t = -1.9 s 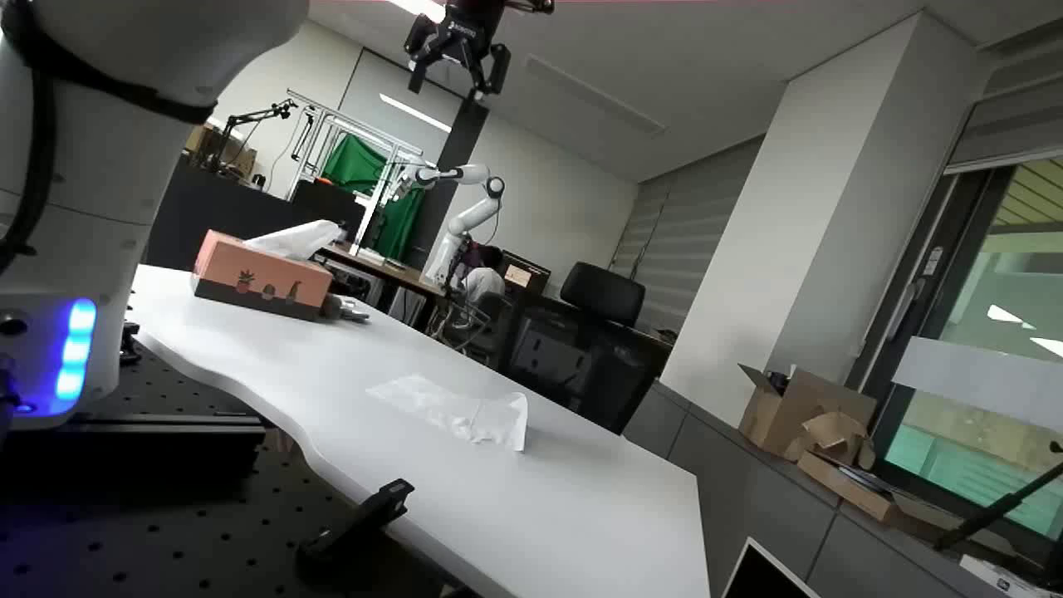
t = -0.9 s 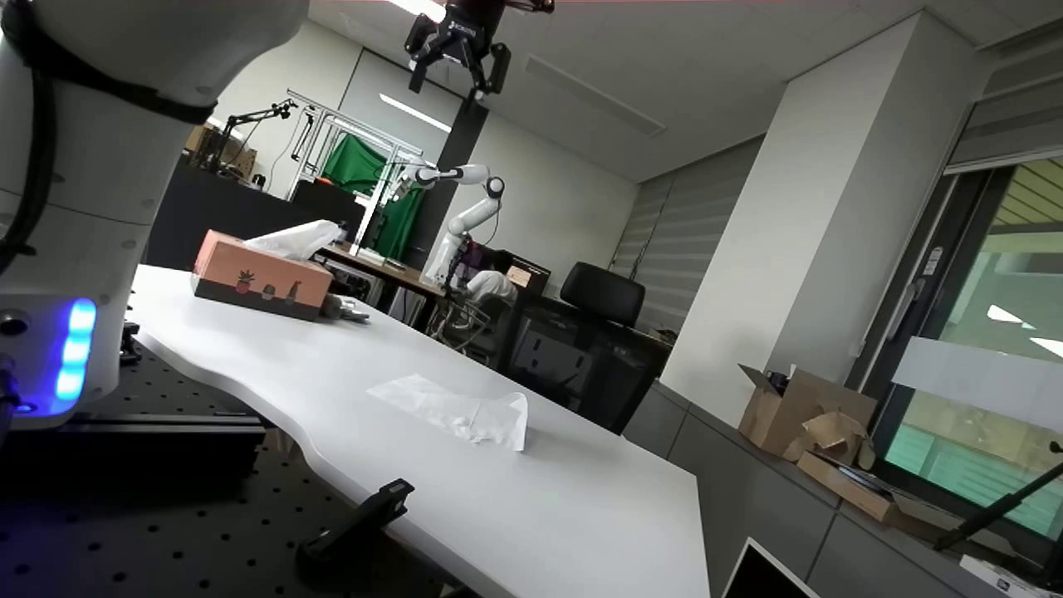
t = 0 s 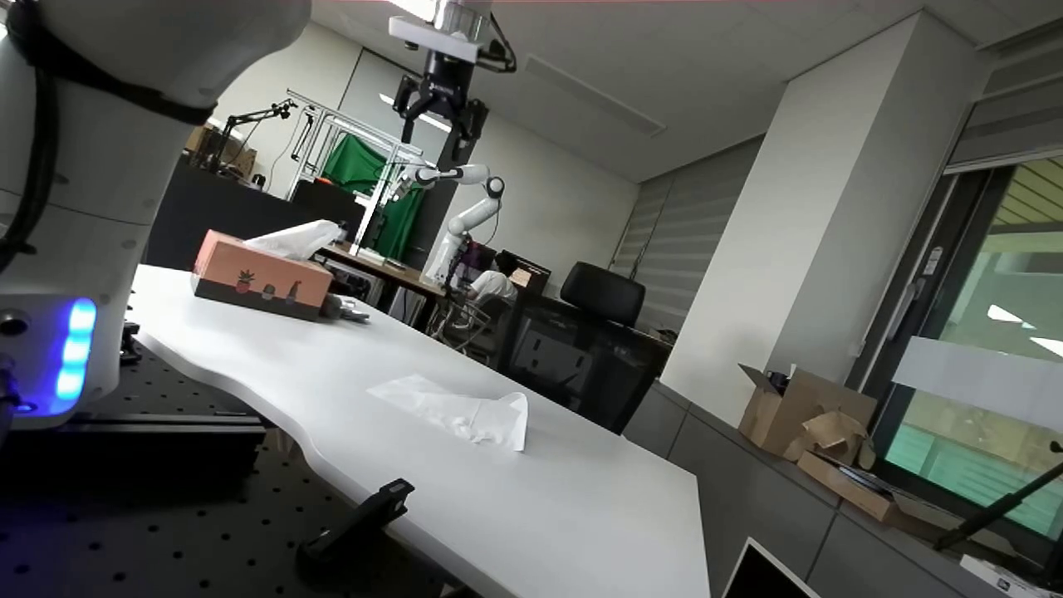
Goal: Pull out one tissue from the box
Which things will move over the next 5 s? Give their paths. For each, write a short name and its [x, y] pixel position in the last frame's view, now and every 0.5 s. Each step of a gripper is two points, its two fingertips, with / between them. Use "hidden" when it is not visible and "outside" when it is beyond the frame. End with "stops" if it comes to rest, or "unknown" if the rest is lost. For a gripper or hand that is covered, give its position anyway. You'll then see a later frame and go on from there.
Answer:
gripper: [454, 159]/[409, 144] [408, 170]/[365, 155] [412, 169]/[369, 154] [412, 169]/[369, 154] [436, 183]/[398, 170] [447, 212]/[423, 197] [404, 224]/[383, 207] [392, 221]/[371, 204] [393, 222]/[372, 204] [380, 234]/[363, 214] [361, 238]/[349, 218]

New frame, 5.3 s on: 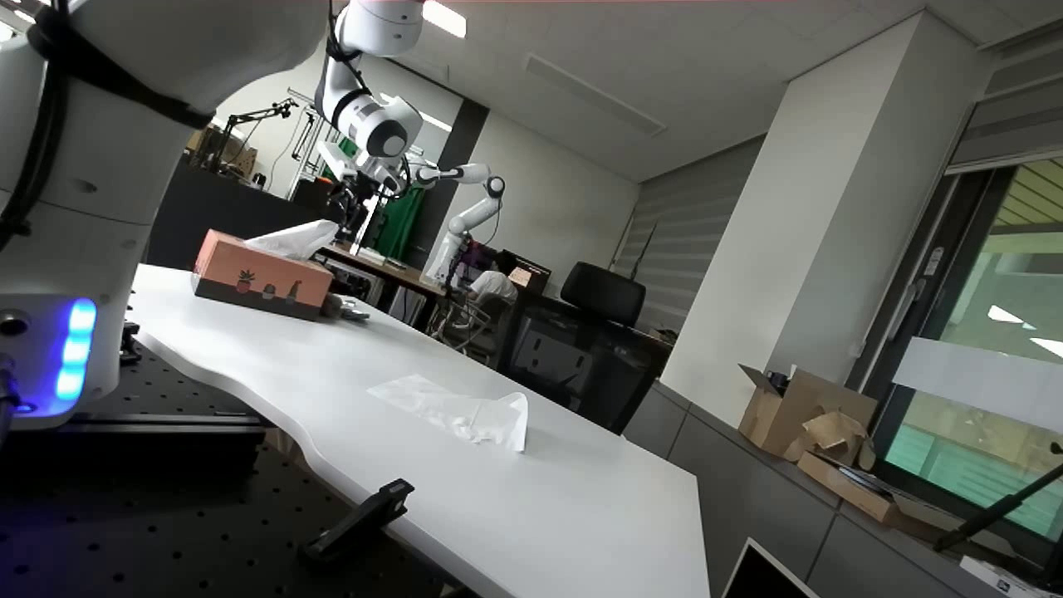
white tissue: [296, 241] [296, 241] [296, 241] [307, 238] [354, 235] [418, 245] [480, 284] [508, 348] [525, 396] [526, 430] [527, 433]
pink tissue box: [262, 276] [262, 276] [262, 276] [268, 277] [289, 282] stops
gripper: [341, 238]/[329, 217] [332, 235]/[321, 219] [328, 235]/[324, 229] [345, 225]/[345, 225] [392, 200]/[392, 199] [446, 210]/[446, 210] [511, 256]/[511, 256] [536, 308]/[536, 308] [548, 359]/[545, 357] [556, 338]/[549, 330] [539, 269]/[527, 257]

